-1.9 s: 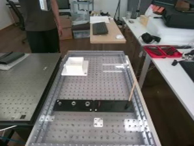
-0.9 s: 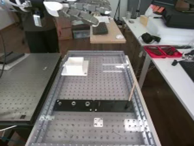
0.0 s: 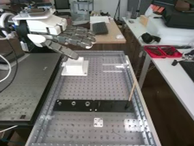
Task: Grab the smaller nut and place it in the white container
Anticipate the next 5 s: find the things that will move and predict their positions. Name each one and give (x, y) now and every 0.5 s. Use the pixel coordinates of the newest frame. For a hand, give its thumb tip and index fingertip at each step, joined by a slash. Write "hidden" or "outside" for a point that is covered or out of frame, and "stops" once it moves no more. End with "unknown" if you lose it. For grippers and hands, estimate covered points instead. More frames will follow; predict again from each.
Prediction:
five-fingered robot hand: (64, 60)/(81, 44) (62, 71)/(74, 59) (58, 85)/(68, 76) (57, 92)/(65, 86) (57, 96)/(64, 92) (56, 99)/(63, 95) (55, 101)/(62, 98) (56, 102)/(62, 101) (57, 103)/(62, 102) stops
human hand, gloved on the left: outside (24, 13)/(28, 12) (25, 18)/(29, 18) (25, 23)/(30, 23) (26, 26)/(30, 26) (26, 29)/(31, 29) (27, 32)/(31, 32) (27, 33)/(32, 33) stops
human hand, bare on the right: outside (41, 33)/(45, 35) (40, 39)/(45, 40) (39, 40)/(45, 42) stops

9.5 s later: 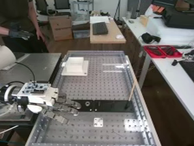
five-fingered robot hand: (58, 104)/(62, 103) (58, 104)/(62, 103) (59, 103)/(63, 102) (65, 91)/(69, 89) (71, 78)/(75, 77) (76, 64)/(80, 63) (73, 60)/(77, 59) (72, 62)/(78, 61) (81, 57)/(90, 52) (90, 52)/(103, 44) (95, 49)/(110, 39)
human hand, bare on the right: (38, 39)/(44, 42) (39, 39)/(44, 42) (39, 39)/(44, 42) (40, 39)/(45, 40) (40, 38)/(45, 39) outside outside outside outside (89, 30)/(94, 27) outside

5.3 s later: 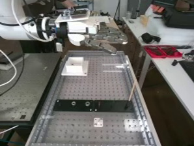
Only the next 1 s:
five-fingered robot hand: (95, 49)/(110, 39) (93, 49)/(109, 38) (89, 49)/(104, 40)

